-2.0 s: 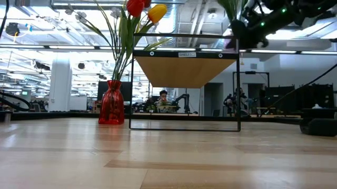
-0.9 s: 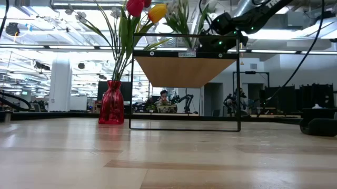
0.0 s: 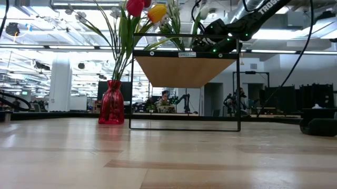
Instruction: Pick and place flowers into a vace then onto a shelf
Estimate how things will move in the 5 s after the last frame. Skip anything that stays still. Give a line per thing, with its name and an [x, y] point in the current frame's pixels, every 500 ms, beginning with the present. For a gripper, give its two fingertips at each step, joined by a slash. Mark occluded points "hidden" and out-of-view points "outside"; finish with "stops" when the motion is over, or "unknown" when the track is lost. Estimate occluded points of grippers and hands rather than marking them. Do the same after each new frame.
white tulip with green leaves: [196, 27] [194, 27] [193, 27] [195, 25] [198, 22] [208, 15] [225, 11] [217, 11] [207, 12] [202, 14] [203, 14]
robot's right gripper: [183, 73]/[185, 75] [181, 73]/[184, 75] [182, 75]/[185, 77] [183, 76]/[186, 78] [189, 69]/[191, 71] [209, 64]/[210, 67] [222, 40]/[222, 45] [211, 37]/[213, 42] [200, 43]/[202, 46] [197, 49]/[199, 52] [199, 51]/[202, 52]

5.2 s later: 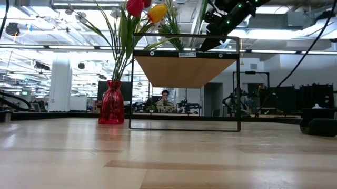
white tulip with green leaves: [203, 14] [202, 14] [203, 14] [202, 14] [199, 16] [197, 17] [195, 17] [193, 17] [191, 17] [191, 19] [191, 21]
robot's right gripper: [200, 52]/[203, 52] [199, 50]/[202, 49] [197, 47]/[201, 46] [197, 45]/[202, 44] [193, 54]/[198, 52] [192, 55]/[197, 53] [191, 56]/[194, 54] [194, 59]/[198, 57] [196, 60]/[199, 58] [200, 64]/[202, 61] [205, 70]/[207, 68]

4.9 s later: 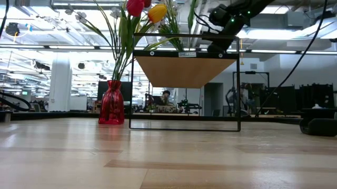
white tulip with green leaves: [191, 20] [192, 23] [194, 25] [197, 27] [200, 28] stops
robot's right gripper: [205, 69]/[207, 67] [207, 74]/[210, 71] [215, 79]/[216, 76] [232, 82]/[231, 79] [239, 65]/[239, 63] [242, 42]/[240, 49] [245, 12]/[242, 24] [258, 12]/[254, 25] [263, 23]/[258, 35] stops

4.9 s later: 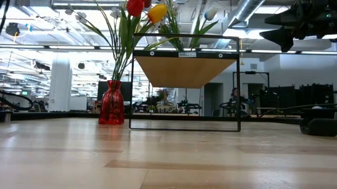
robot's left gripper: outside outside [75, 36]/[77, 29] [75, 64]/[78, 67] [54, 7]/outside outside [60, 40]/[42, 27] [84, 73]/[78, 68] [94, 81]/[93, 79] [94, 85]/[94, 81] [99, 94]/[99, 91]
robot's right gripper: [263, 22]/[258, 35] [263, 30]/[259, 43] [263, 30]/[259, 43] [263, 30]/[259, 43] [263, 30]/[259, 43] [263, 32]/[259, 44] stops

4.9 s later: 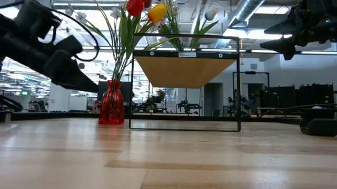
red glass vase: [112, 103] [112, 103] [112, 103] [112, 103] [112, 103] [112, 103] [111, 98] [103, 77] [96, 57] [95, 39] [96, 22]
red and yellow tulip bouquet: [125, 36] [125, 36] [125, 36] [125, 36] [126, 35] [126, 35] [123, 29] [111, 19] [100, 9] hidden hidden
robot's left gripper: [98, 90]/[98, 88] [107, 100]/[106, 97] [110, 103]/[105, 100] [117, 105]/[111, 102] [119, 107]/[113, 104] [119, 106]/[112, 102] [118, 102]/[111, 98] [112, 78]/[104, 73] [104, 57]/[95, 49] [97, 57]/[83, 46] [82, 26]/[58, 8]

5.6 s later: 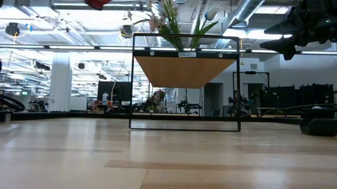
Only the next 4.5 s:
red glass vase: [97, 2] [161, 1] [186, 12] [185, 23] [183, 27] [184, 32] [185, 36] stops
robot's left gripper: outside outside [189, 14]/[184, 6] [187, 29]/[185, 22] [186, 32]/[183, 23] [189, 41]/[186, 33] [188, 46]/[185, 37] [187, 47]/[184, 38] [184, 52]/[180, 41] [175, 46]/[170, 34]
robot's right gripper: [263, 34]/[259, 46] [263, 34]/[259, 46] [263, 34]/[259, 46] [263, 34]/[259, 46] [263, 34]/[259, 46] [263, 33]/[259, 46] [267, 29]/[259, 42] stops

